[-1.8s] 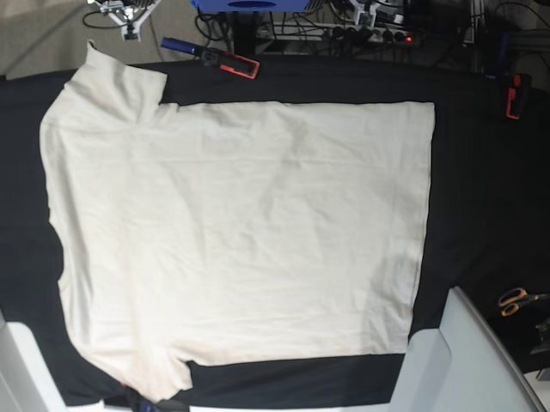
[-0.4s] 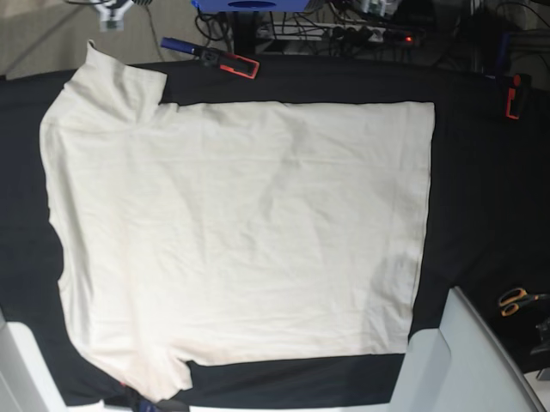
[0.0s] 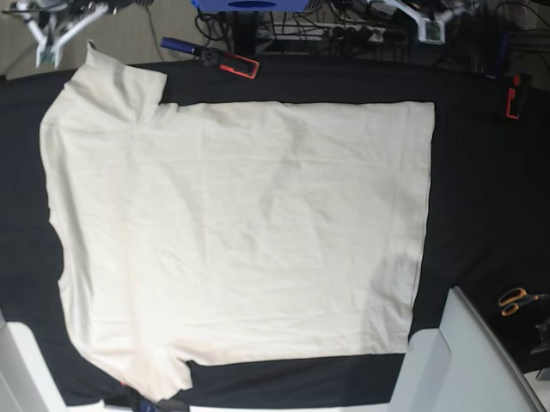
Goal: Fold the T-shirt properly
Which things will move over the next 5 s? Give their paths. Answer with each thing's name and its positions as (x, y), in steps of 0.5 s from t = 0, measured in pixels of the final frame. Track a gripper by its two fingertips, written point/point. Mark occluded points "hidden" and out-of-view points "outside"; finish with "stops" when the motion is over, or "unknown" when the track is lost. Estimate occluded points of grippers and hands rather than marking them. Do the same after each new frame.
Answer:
robot's left gripper: (414, 45)/(414, 45) (426, 89)/(424, 89) (428, 92)/(426, 92) (442, 84)/(440, 84) (442, 84)/(440, 84) (441, 84)/(440, 84) (452, 86)/(430, 90) (460, 98)/(438, 107) (436, 106)/(415, 116) (432, 111)/(419, 117) (429, 113)/(423, 115)
robot's right gripper: (67, 34)/(66, 34) (116, 107)/(91, 103) (73, 122)/(54, 110) (74, 105)/(58, 93) (79, 97)/(64, 84) (93, 99)/(85, 93) (88, 96)/(88, 96) stops

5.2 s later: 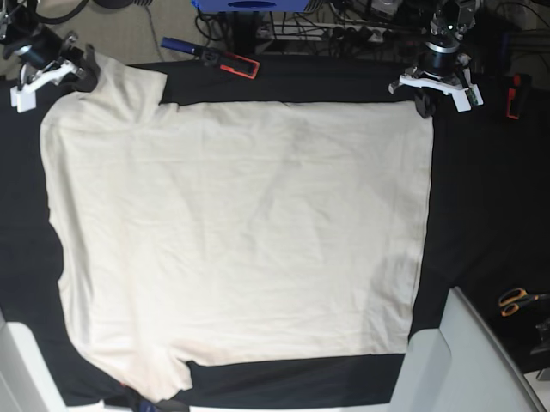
white T-shirt: (230, 224) (230, 225) (229, 227) (232, 245) (232, 269) (231, 272) (231, 276) (230, 278) (230, 278) stops
robot's left gripper: (427, 114)/(425, 114) (427, 115)/(426, 115) (430, 144)/(428, 145) (457, 178)/(455, 178) (457, 213)/(456, 214) (462, 225)/(460, 225) (446, 233)/(444, 234) (453, 242)/(451, 243) (438, 236)/(436, 237) (440, 248)/(438, 249) (444, 242)/(443, 242)
robot's right gripper: (87, 93)/(87, 93) (78, 108)/(77, 108) (75, 131)/(75, 131) (62, 174)/(62, 174) (51, 222)/(51, 222) (56, 255)/(56, 255) (64, 275)/(64, 275) (95, 284)/(95, 283) (93, 297)/(92, 296) (91, 310)/(91, 310) (69, 289)/(68, 289)

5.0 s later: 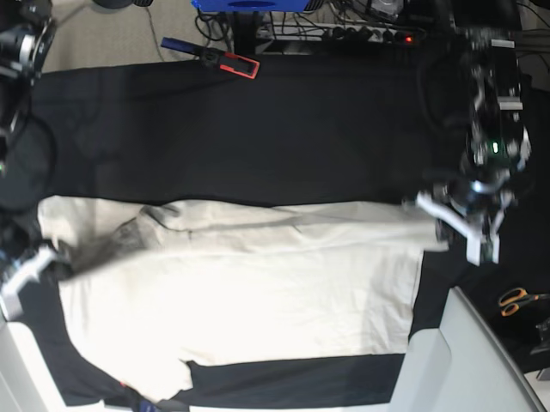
white T-shirt: (229, 282) (236, 265) (239, 240) (240, 225) (239, 221) (240, 222) (237, 215) (237, 215) (237, 223) (238, 233) (239, 241)
robot's left gripper: (444, 242)/(443, 242) (435, 166)/(433, 166) (438, 110)/(437, 110) (455, 108)/(454, 108) (449, 99)/(448, 99) (445, 114)/(443, 114) (445, 90)/(443, 89) (445, 98)/(443, 98) (447, 135)/(445, 135) (443, 151)/(441, 151) (443, 167)/(441, 167)
robot's right gripper: (69, 289)/(68, 289) (52, 206)/(51, 206) (55, 134)/(54, 134) (61, 110)/(61, 110) (64, 94)/(64, 94) (60, 119)/(59, 119) (58, 76)/(58, 76) (62, 93)/(62, 92) (56, 142)/(56, 142) (70, 179)/(70, 179) (68, 206)/(67, 206)

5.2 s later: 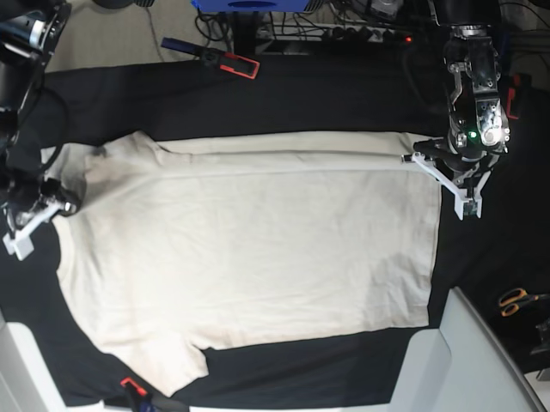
white T-shirt: (240, 244) (240, 250) (241, 253) stops
robot's left gripper: (444, 175)/(443, 175) (450, 185)/(449, 185) (450, 186)/(449, 186) (450, 190)/(449, 190) (439, 203)/(437, 203) (441, 211)/(439, 211) (446, 210)/(436, 211) (479, 248)/(446, 254) (488, 161)/(456, 167) (475, 135)/(449, 149) (476, 123)/(450, 137)
robot's right gripper: (73, 215)/(72, 214) (66, 243)/(66, 243) (77, 250)/(77, 250) (86, 267)/(85, 267) (98, 268)/(97, 268) (101, 277)/(100, 277) (104, 282)/(93, 280) (83, 325)/(52, 315) (19, 224)/(7, 194) (47, 191)/(45, 161) (49, 212)/(49, 182)

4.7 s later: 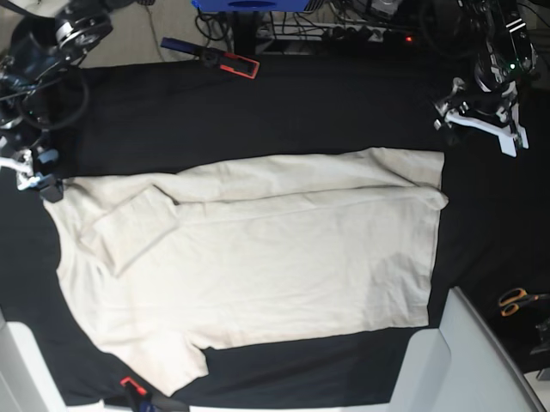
white T-shirt: (242, 257) (242, 257) (242, 257) (241, 257) (241, 257) (241, 257) (241, 257) (234, 250) (232, 235) (230, 223) (229, 214)
robot's left gripper: (476, 127)/(450, 141) (476, 124)/(450, 138) (474, 125)/(449, 139) (473, 115)/(453, 135) (457, 147)/(438, 167) (434, 167)/(413, 186) (422, 166)/(421, 167) (422, 159)/(421, 160) (426, 139)/(425, 140) (419, 130)/(418, 130) (432, 127)/(430, 128)
robot's right gripper: (52, 197)/(50, 168) (50, 211)/(50, 187) (50, 197)/(50, 196) (51, 195)/(51, 194) (50, 194)/(50, 193) (50, 194)/(50, 193) (50, 194)/(50, 193) (35, 190)/(35, 190) (31, 167)/(31, 166) (38, 141)/(38, 140) (25, 144)/(24, 144)

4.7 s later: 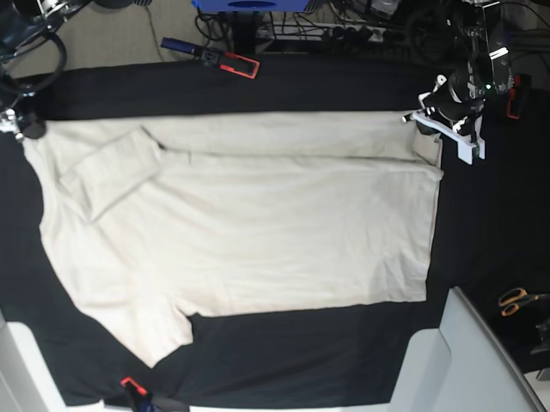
white T-shirt: (229, 219) (229, 211) (230, 203) (231, 196) (235, 194) stops
robot's left gripper: (424, 129)/(423, 129) (433, 120)/(432, 121) (432, 108)/(431, 108) (440, 105)/(438, 106) (463, 94)/(448, 99) (495, 83)/(481, 89) (520, 140)/(504, 146) (497, 186)/(493, 187) (498, 179)/(494, 180) (508, 162)/(474, 171) (485, 200)/(442, 215)
robot's right gripper: (35, 139)/(34, 138) (30, 139)/(29, 138) (28, 125)/(27, 124) (28, 125)/(27, 123) (30, 128)/(24, 107) (26, 128)/(20, 107) (3, 197)/outside (51, 274)/(34, 259) (63, 253)/(45, 238) (60, 240)/(59, 239) (62, 242)/(61, 242)

